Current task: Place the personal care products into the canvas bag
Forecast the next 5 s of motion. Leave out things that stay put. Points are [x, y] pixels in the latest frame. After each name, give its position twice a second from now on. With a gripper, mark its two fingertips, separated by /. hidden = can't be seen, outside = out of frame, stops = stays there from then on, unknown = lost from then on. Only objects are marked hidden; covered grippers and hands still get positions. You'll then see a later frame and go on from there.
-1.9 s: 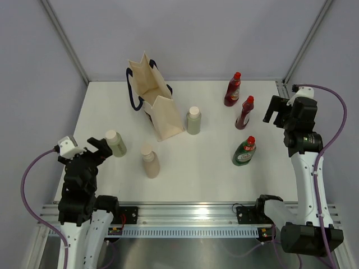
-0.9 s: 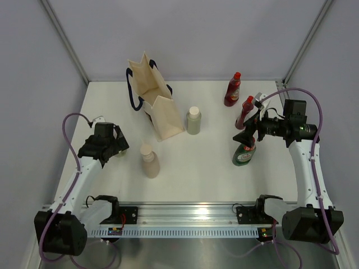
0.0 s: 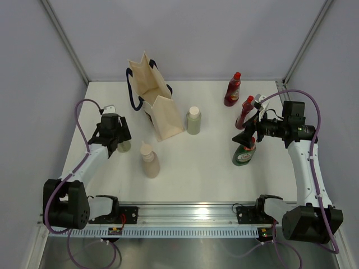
pale green bottle with cream cap: [119, 139] [130, 125] [132, 89] [145, 85] [151, 90] hidden hidden hidden hidden hidden hidden
pale green bottle with cream cap: [194, 120] [194, 120] [194, 120] [194, 120] [194, 120] [194, 120] [194, 120] [194, 120] [193, 119] [194, 118] [190, 112]
robot's left gripper: [112, 137]/[126, 134] [119, 125]/[131, 118] [119, 93]/[129, 84] [131, 78]/[144, 72] [149, 89]/[163, 88] [154, 92]/[167, 91] [154, 90]/[170, 89] [140, 74]/[159, 72] [121, 93]/[141, 92] [120, 110]/[140, 109] [120, 115]/[140, 114]
robot's right gripper: [233, 138]/[242, 125] [233, 138]/[242, 125] [233, 138]/[242, 125] [233, 138]/[243, 124] [233, 138]/[242, 125] [226, 141]/[233, 129] [213, 133]/[223, 123] [195, 125]/[207, 116] [186, 122]/[197, 113] [187, 122]/[196, 114] [190, 107]/[200, 103]

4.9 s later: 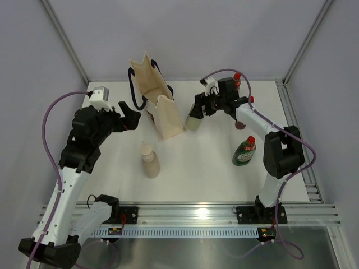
pale green bottle with cream cap: [195, 117] [175, 99] [154, 82] [151, 85] [153, 91] stops
robot's left gripper: [121, 114]/[140, 113] [119, 116]/[138, 115] [120, 123]/[138, 121] [120, 131]/[139, 130] [121, 138]/[139, 136] [125, 142]/[142, 140] [129, 147]/[145, 144] [131, 153]/[148, 151] [139, 159]/[158, 159] [148, 153]/[165, 153] [144, 148]/[161, 149]
robot's right gripper: [190, 115]/[200, 110] [185, 78]/[193, 76] [148, 63]/[158, 60] [151, 85]/[162, 76] [143, 94]/[152, 84] [149, 90]/[159, 80] [148, 95]/[158, 82] [157, 91]/[164, 76] [197, 110]/[204, 98] [208, 129]/[215, 116] [209, 132]/[217, 120]

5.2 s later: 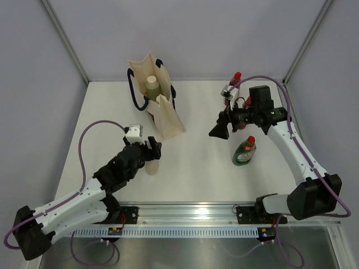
beige pump bottle: [150, 158] [150, 157] [149, 156] [149, 151] [151, 118] [148, 78] [159, 78] [161, 80] [161, 89] [162, 95] [162, 96]
robot's left gripper: [145, 142]/[160, 143] [139, 147]/[157, 148] [145, 152]/[157, 153] [143, 148]/[155, 150] [144, 102]/[158, 101] [138, 63]/[151, 59] [156, 76]/[167, 74] [155, 76]/[164, 71] [157, 87]/[166, 82] [154, 83]/[169, 78] [131, 71]/[150, 68]
robot's right gripper: [209, 133]/[217, 122] [210, 135]/[217, 123] [210, 136]/[217, 125] [210, 137]/[217, 126] [210, 137]/[217, 126] [211, 138]/[219, 127] [214, 138]/[222, 126] [215, 136]/[223, 126] [215, 135]/[223, 126] [219, 115]/[230, 108] [241, 110]/[261, 115]

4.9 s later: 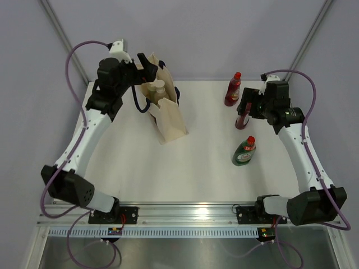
red dish soap bottle: [245, 113] [245, 113] [244, 115] [240, 117] [233, 119] [226, 120] [212, 112] [195, 100] [160, 74] [150, 74] [153, 89]
robot's left gripper: [137, 69]/[156, 66] [118, 102]/[136, 96] [137, 107]/[154, 105] [189, 112]/[206, 120] [211, 116]/[227, 127] [214, 116]/[228, 127] [218, 118]/[223, 123] [199, 101]/[205, 105] [152, 69]/[159, 67] [151, 82]/[158, 79] [153, 89]/[165, 84]
robot's right gripper: [238, 108]/[258, 111] [240, 104]/[258, 111] [244, 100]/[253, 104] [243, 105]/[252, 110] [235, 106]/[242, 114] [230, 109]/[236, 117] [227, 106]/[234, 115] [229, 87]/[240, 86] [231, 98]/[243, 96] [234, 102]/[246, 100] [233, 104]/[244, 102]

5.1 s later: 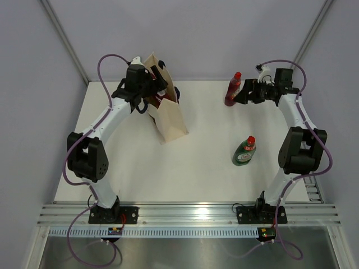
red dish soap bottle: [154, 91] [155, 97] [153, 108] stops
red dish soap bottle: [233, 90] [233, 90] [233, 90] [234, 91] [236, 95] [232, 103] [228, 102] [224, 106] [220, 109] [213, 111] [217, 107]
robot's left gripper: [152, 90]/[166, 83] [148, 81]/[166, 77] [136, 74]/[156, 72] [133, 89]/[152, 87] [174, 96]/[191, 105] [209, 98]/[224, 110] [212, 101]/[225, 115] [206, 100]/[216, 112] [202, 108]/[208, 115] [197, 113]/[204, 121] [199, 108]/[207, 116]
robot's right gripper: [234, 100]/[246, 98] [230, 89]/[245, 93] [226, 79]/[242, 85] [231, 83]/[241, 88] [240, 85]/[248, 90] [230, 94]/[235, 102] [228, 93]/[232, 102] [220, 96]/[224, 105] [216, 102]/[220, 110] [213, 99]/[220, 108] [230, 91]/[238, 95]

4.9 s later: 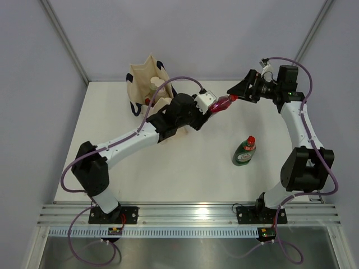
red dish soap bottle: [217, 108] [186, 126] [151, 149] [135, 159] [135, 158] [136, 157] [137, 157] [139, 156] [141, 154] [142, 114] [144, 71]
robot's left gripper: [199, 110]/[207, 118] [152, 64]/[162, 64] [157, 61]/[157, 61] [122, 114]/[139, 111] [126, 151]/[145, 147] [129, 152]/[148, 152] [131, 160]/[150, 158] [137, 160]/[143, 159] [141, 156]/[147, 152] [146, 113]/[150, 110] [144, 66]/[149, 62]
robot's right gripper: [228, 92]/[236, 96] [237, 103]/[250, 99] [233, 113]/[243, 105] [208, 129]/[211, 116] [207, 134]/[210, 123] [208, 136]/[211, 125] [208, 137]/[211, 126] [208, 137]/[211, 126] [209, 140]/[212, 128] [212, 141]/[215, 127] [215, 142]/[219, 127]

